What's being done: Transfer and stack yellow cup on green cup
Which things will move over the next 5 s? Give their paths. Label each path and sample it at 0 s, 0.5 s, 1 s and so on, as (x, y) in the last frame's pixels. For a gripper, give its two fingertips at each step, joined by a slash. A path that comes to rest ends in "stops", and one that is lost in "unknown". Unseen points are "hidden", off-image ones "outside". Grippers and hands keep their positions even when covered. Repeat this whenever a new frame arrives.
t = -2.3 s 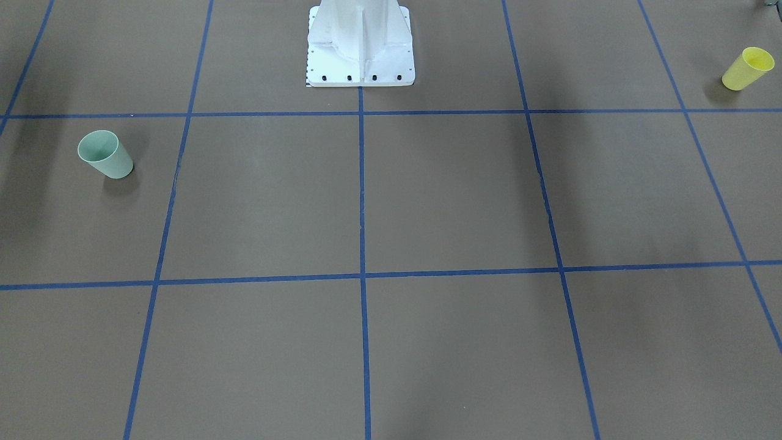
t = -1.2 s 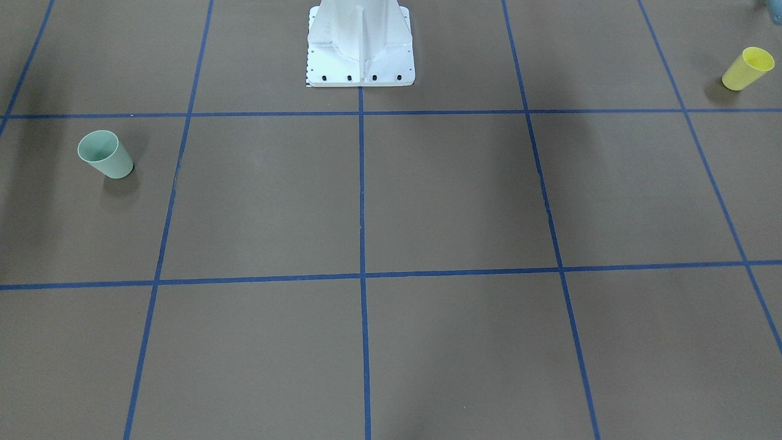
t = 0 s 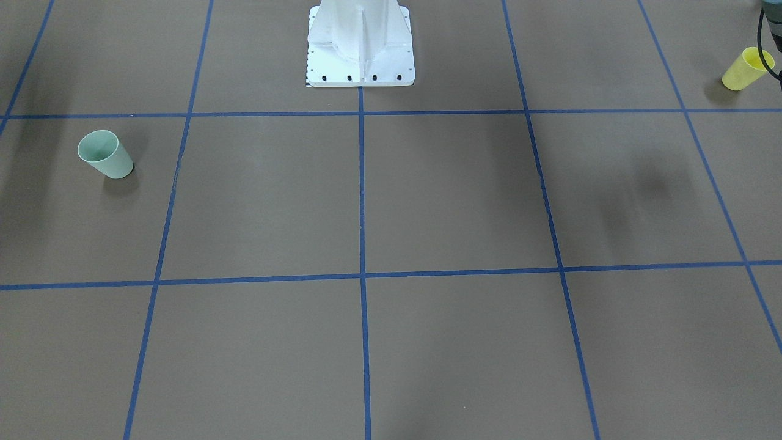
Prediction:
robot's left gripper: outside outside (740, 49)/(741, 86) (732, 54)/(739, 87) (730, 59)/(740, 90) (726, 69)/(737, 99) (742, 66)/(754, 95) (747, 63)/(762, 91) (750, 62)/(765, 90) (765, 61)/(778, 83) outside

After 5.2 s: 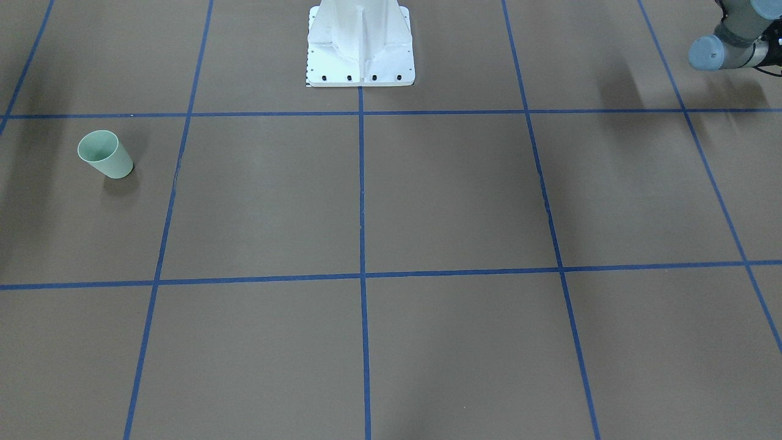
yellow cup: hidden hidden hidden hidden (781, 302) (648, 300) (506, 263) (427, 211) (407, 178) (408, 165) (408, 152)
robot's left gripper: outside outside outside outside outside/(760, 335) (655, 330)/(616, 342) (497, 286)/(460, 278) (408, 220)/(382, 194) (389, 178)/(372, 146) (390, 170)/(375, 137) (393, 164)/(378, 130)
robot's right gripper: outside outside outside outside outside outside outside outside (112, 191)/(68, 212) (235, 178)/(190, 200) (318, 160)/(275, 184)

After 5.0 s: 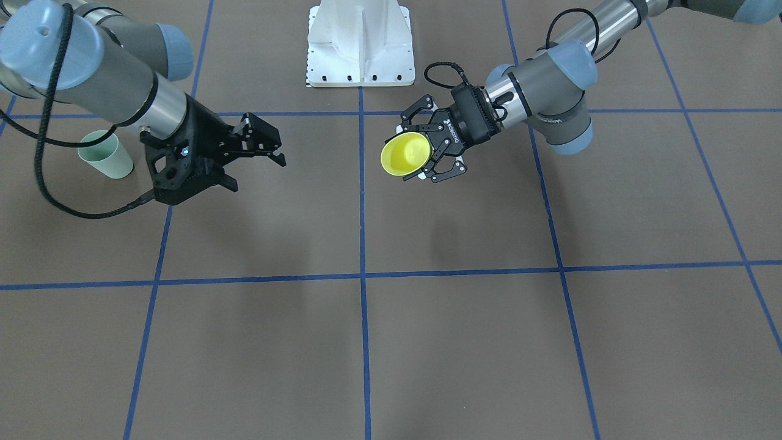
yellow cup: (408, 153) (409, 149) (404, 142) (399, 134) (395, 130) (393, 131) (391, 132) (389, 133) stops
robot's left gripper: (393, 164)/(378, 131) (393, 161)/(379, 127) (394, 158)/(381, 123) (382, 145)/(370, 111) (376, 143)/(364, 108) (375, 145)/(364, 110) (373, 144)/(361, 109) stops
robot's right gripper: (311, 162)/(268, 186) (358, 148)/(316, 172) (379, 144)/(336, 166) (387, 145)/(347, 162) (394, 139)/(356, 156) (393, 135)/(359, 150) (390, 137)/(365, 148) (388, 138)/(368, 146) (382, 141)/(374, 145) stops

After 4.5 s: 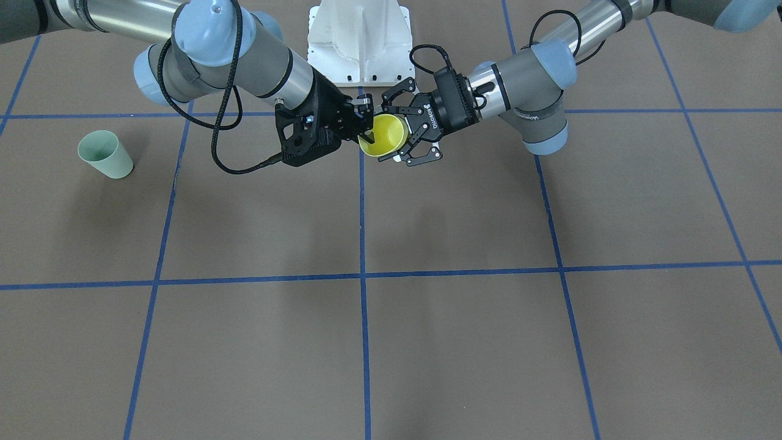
yellow cup: (386, 134) (384, 133) (383, 135) (382, 135) (378, 135) (345, 153) (291, 185) (238, 210) (183, 191) (127, 171) (77, 153)
robot's left gripper: (368, 145)/(356, 110) (367, 144)/(355, 109) (368, 144)/(356, 109) (374, 150)/(357, 101) (374, 149)/(357, 99) (375, 149)/(357, 99) (383, 156)/(364, 107) (435, 182)/(405, 138) (507, 202)/(463, 167) (621, 238)/(566, 215) (723, 232)/(662, 222)
robot's right gripper: (380, 141)/(374, 144) (378, 142)/(372, 144) (374, 143)/(368, 146) (373, 143)/(369, 145) (371, 143)/(368, 145) (349, 159)/(347, 160) (296, 193)/(293, 194) (210, 226)/(208, 227) (159, 202)/(155, 202) (101, 172)/(97, 173) (57, 163)/(53, 164)

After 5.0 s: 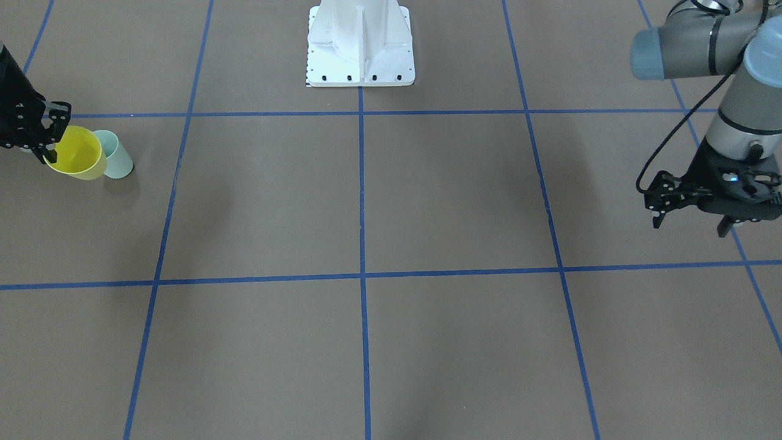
yellow cup: (77, 153) (73, 152) (72, 150) (75, 146) (77, 142) (79, 140) (80, 139) (82, 139) (89, 142) (99, 146) (103, 148)
robot's left gripper: (713, 234)/(652, 223) outside/(741, 196) outside/(754, 180) outside/(755, 180) outside/(756, 179) outside/(756, 180) outside/(756, 179) outside/(755, 179) outside/(755, 180) outside/(757, 183) outside
robot's right gripper: (59, 163)/(55, 164) (49, 160)/(46, 161) (60, 163)/(57, 164) (64, 155)/(61, 155) (63, 152)/(60, 153) (65, 151)/(62, 151) (70, 150)/(67, 151) (71, 151)/(68, 151) (79, 148)/(69, 150) (84, 142)/(45, 151) outside

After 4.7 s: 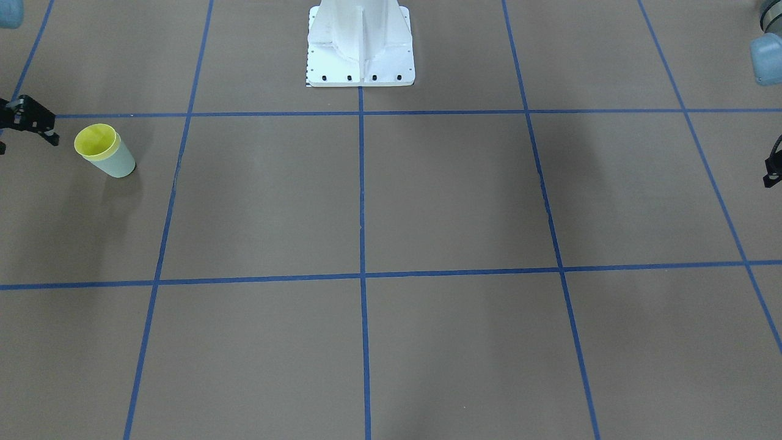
robot's left gripper: outside/(766, 185) outside outside outside outside outside outside outside outside outside outside
robot's right gripper: (66, 145)/(19, 153) outside outside outside outside outside outside outside outside outside outside

